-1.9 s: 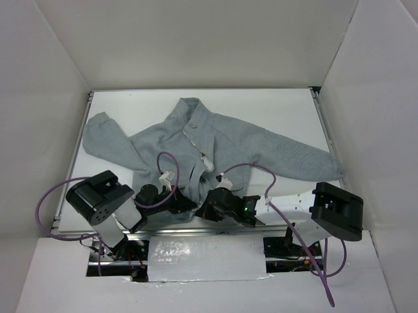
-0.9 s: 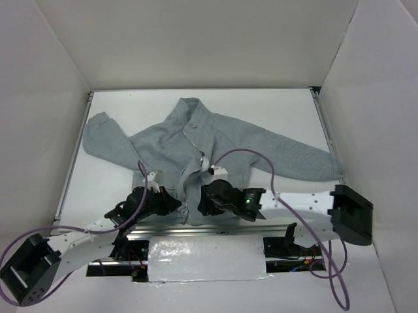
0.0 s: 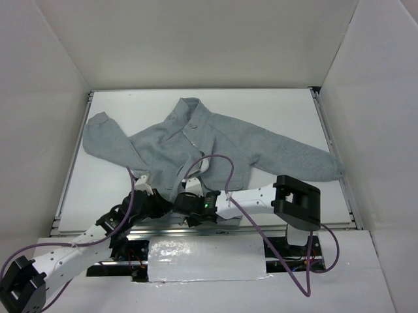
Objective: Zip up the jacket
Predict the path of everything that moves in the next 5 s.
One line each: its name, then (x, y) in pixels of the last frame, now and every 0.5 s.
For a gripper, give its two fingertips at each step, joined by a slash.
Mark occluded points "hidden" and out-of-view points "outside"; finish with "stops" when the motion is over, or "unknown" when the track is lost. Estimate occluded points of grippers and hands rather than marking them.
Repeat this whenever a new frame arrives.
grey zip-up jacket: (199, 158) (199, 158) (199, 158) (199, 158) (199, 158) (199, 157) (199, 155) (196, 143) (186, 99) (175, 146) (173, 168)
robot's left gripper: (172, 205)/(173, 205) (172, 205)/(173, 205) (172, 205)/(173, 205) (173, 205)/(174, 205) (173, 205)/(174, 205) (183, 186)/(184, 186) (194, 177)/(194, 178) (176, 106)/(177, 106) (121, 33)/(122, 32) (184, 145)/(185, 146) (191, 206)/(191, 206)
robot's right gripper: (191, 220)/(200, 217) (191, 220)/(200, 217) (190, 220)/(199, 218) (188, 221)/(196, 219) (192, 220)/(192, 220) (210, 205)/(210, 205) (210, 180)/(210, 180) (213, 83)/(213, 83) (232, 30)/(232, 30) (211, 155)/(211, 155) (205, 216)/(205, 216)

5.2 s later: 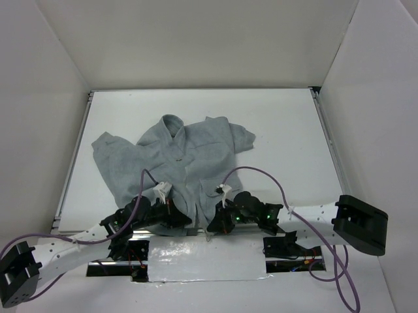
robot's left gripper: (191, 219)/(191, 219) (191, 202)/(192, 202) stops
robot's right gripper: (208, 228)/(208, 228) (204, 218)/(204, 218) (201, 216)/(201, 216) (206, 216)/(206, 216) (208, 215)/(208, 215) (208, 213)/(208, 213) (207, 211)/(207, 211) (206, 210)/(206, 210) stops

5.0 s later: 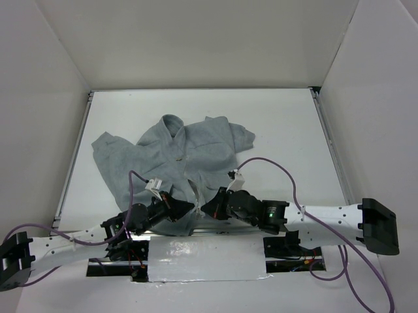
robot's left gripper: (193, 203)/(194, 204) (193, 203)/(193, 204) (193, 204)/(194, 204) (197, 205)/(197, 206) (196, 207)/(197, 208) (199, 209)/(200, 209) (198, 212)/(199, 212) stops
robot's right gripper: (203, 208)/(203, 208) (205, 209)/(205, 209) (205, 208)/(205, 208) (206, 206)/(206, 206) (207, 203)/(207, 203) (206, 204)/(206, 204) (203, 207)/(203, 207) (202, 206)/(202, 206) (195, 202)/(203, 201) (201, 205)/(209, 204) (203, 226)/(209, 225)

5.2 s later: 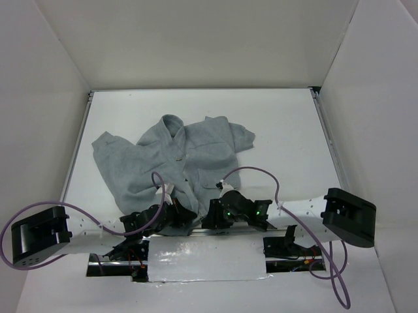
robot's right gripper: (202, 226)/(208, 225) (200, 224)/(204, 223) (202, 222)/(202, 222) (201, 218)/(201, 218) (198, 214)/(199, 214) (200, 219)/(209, 219) (200, 222)/(206, 222) (201, 221)/(205, 221) (201, 219)/(203, 220) stops

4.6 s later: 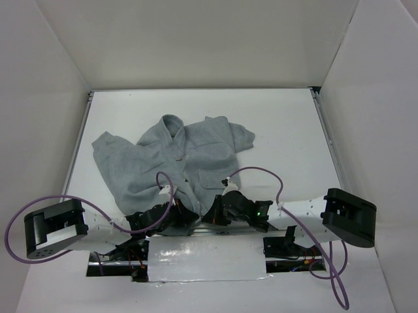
grey zip-up jacket: (174, 170) (174, 170) (174, 170) (174, 170) (174, 170) (174, 170) (174, 170) (174, 170) (174, 169) (177, 165) (183, 158)
robot's right gripper: (203, 219)/(203, 219) (201, 219)/(201, 219) (200, 216)/(200, 216) (202, 210)/(202, 210) (202, 207)/(202, 207) (203, 208)/(203, 208) (200, 208)/(200, 208) (200, 197)/(200, 197) (187, 164)/(187, 164) (189, 129)/(189, 129) (198, 98)/(198, 98)

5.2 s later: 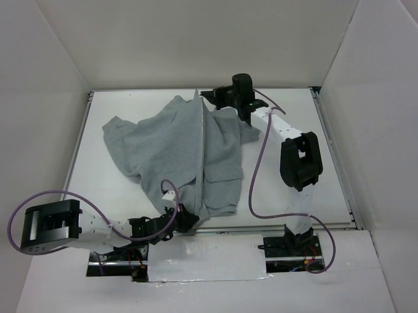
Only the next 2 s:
grey zip-up jacket: (185, 155) (196, 149) (200, 140) stops
robot's left gripper: (197, 218)/(198, 218) (198, 215)/(199, 215) (195, 217)/(213, 219) (176, 195)/(199, 193) (111, 147)/(136, 134)
robot's right gripper: (203, 91)/(203, 91) (216, 67)/(216, 67) (224, 57)/(224, 69) (228, 45)/(236, 62) (278, 143)/(297, 145)

